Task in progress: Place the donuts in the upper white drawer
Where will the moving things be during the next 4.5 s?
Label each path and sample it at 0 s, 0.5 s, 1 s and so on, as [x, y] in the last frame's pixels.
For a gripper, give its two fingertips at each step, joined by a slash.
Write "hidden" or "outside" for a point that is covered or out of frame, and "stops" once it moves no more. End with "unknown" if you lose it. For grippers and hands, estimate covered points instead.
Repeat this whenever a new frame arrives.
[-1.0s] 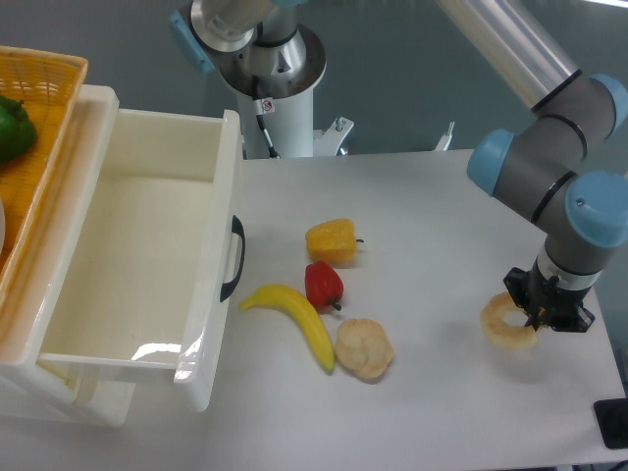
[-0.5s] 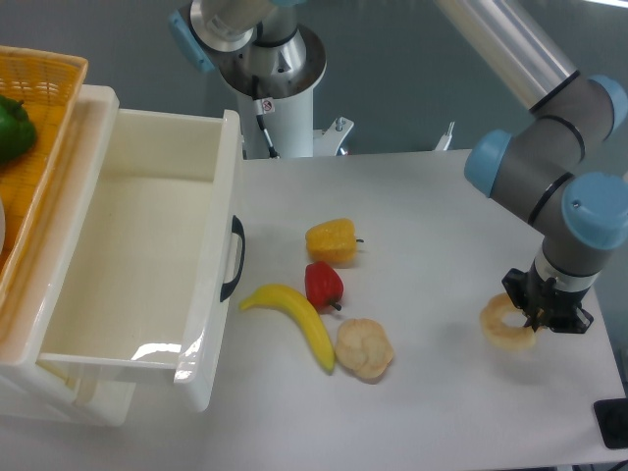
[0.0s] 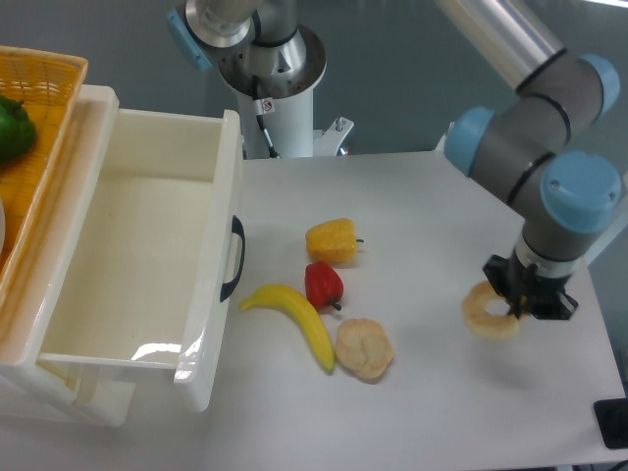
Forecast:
ring donut: [492, 311] [424, 289] [335, 254] [251, 233] [201, 252] [174, 264] [167, 276] [157, 316] stops
gripper: [528, 316]/[528, 316] [458, 295]/[458, 295] [374, 257]/[374, 257] [255, 209]/[255, 209] [211, 251]/[206, 248] [206, 270]/[154, 241] [189, 266]/[137, 236] [187, 268]/[136, 237] [296, 259]/[235, 242] [421, 249]/[354, 244]

